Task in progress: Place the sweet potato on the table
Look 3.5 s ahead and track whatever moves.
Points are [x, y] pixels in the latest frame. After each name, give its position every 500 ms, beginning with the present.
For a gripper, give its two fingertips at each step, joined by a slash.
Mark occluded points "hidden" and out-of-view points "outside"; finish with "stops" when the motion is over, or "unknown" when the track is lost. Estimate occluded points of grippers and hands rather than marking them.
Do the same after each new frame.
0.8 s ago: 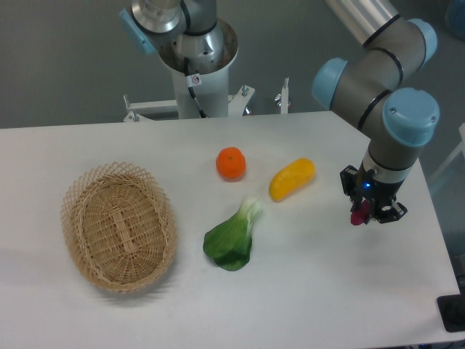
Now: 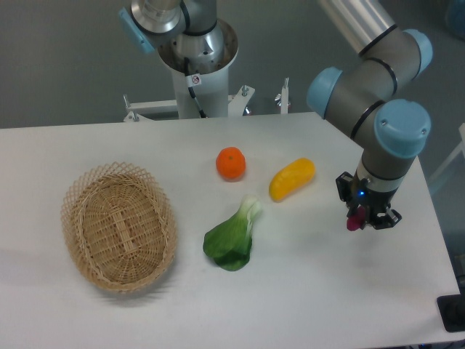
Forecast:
purple sweet potato: [358, 218] [327, 246] [293, 268] [273, 285] [273, 296] [275, 300] stops
gripper: [361, 221]/[357, 218] [331, 249]/[327, 246] [282, 279]/[278, 276] [268, 296]/[260, 289] [282, 305]/[253, 281] [309, 299]/[275, 273] [353, 263]/[318, 236] [382, 234]/[348, 206]

